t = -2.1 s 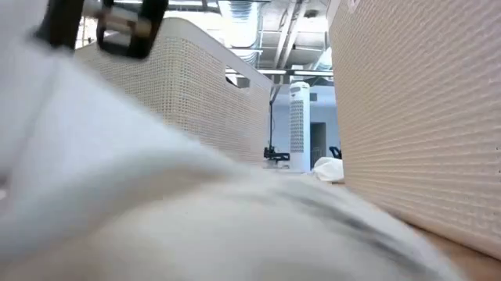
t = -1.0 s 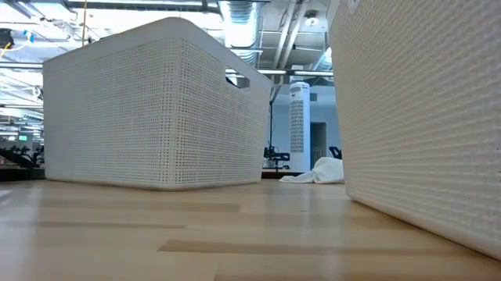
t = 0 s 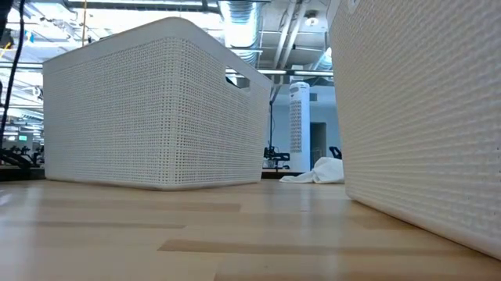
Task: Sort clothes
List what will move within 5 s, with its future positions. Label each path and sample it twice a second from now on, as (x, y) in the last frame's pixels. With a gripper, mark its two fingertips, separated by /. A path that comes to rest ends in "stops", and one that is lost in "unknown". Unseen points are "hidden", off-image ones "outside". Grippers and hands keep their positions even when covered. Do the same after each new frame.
right gripper: outside outside outside outside outside outside (302, 57)/(307, 64) (313, 87)/(320, 93) (325, 126)/(336, 131) (327, 156)/(343, 158) (326, 169)/(339, 170)

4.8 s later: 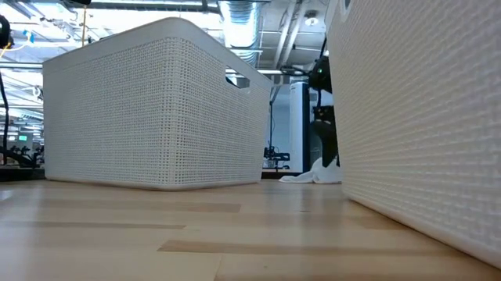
white sock: (323, 172) (319, 172) (319, 165) (301, 97) (285, 37) (274, 7) (270, 10) (275, 7) hidden hidden hidden
right gripper: (325, 166)/(341, 167) (329, 174)/(336, 177) (331, 156)/(336, 159) (318, 82)/(323, 87) outside outside outside outside outside outside outside

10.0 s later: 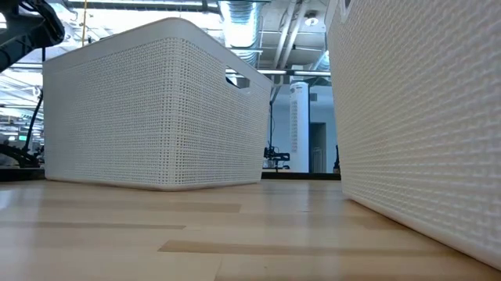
left gripper: outside outside outside outside outside outside outside outside outside (89, 50)/(93, 16) (90, 68)/(94, 35)

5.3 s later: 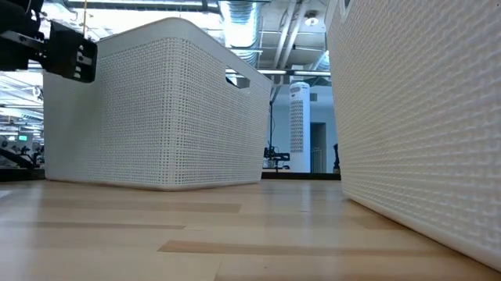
left gripper: (90, 80)/(95, 47) (83, 75)/(87, 42) (80, 71)/(82, 39) stops

